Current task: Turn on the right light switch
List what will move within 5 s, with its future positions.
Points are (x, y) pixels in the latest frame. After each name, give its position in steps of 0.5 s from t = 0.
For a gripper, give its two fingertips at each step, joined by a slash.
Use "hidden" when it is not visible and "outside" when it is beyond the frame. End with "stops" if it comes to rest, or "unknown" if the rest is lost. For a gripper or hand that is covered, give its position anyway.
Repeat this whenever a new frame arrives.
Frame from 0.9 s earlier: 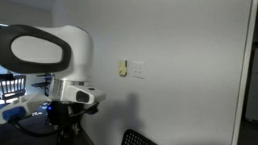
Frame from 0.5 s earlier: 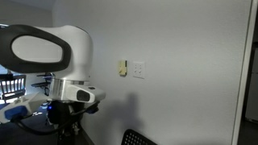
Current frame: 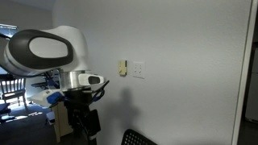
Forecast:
gripper: outside/(78, 139) (113, 122)/(97, 121) (117, 119)/(100, 120) (126, 97)/(112, 102) (134, 86)/(121, 93) (135, 79)/(124, 88) (135, 79)/(123, 88) (134, 73)/(124, 82) (134, 73)/(124, 82) (138, 74)/(129, 83) (139, 75)/(131, 84)

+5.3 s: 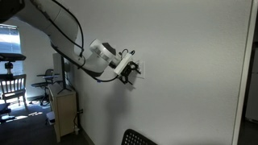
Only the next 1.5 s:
gripper: (139, 74)/(132, 84) (139, 72)/(134, 83) (139, 71)/(135, 82) (139, 65)/(133, 77)

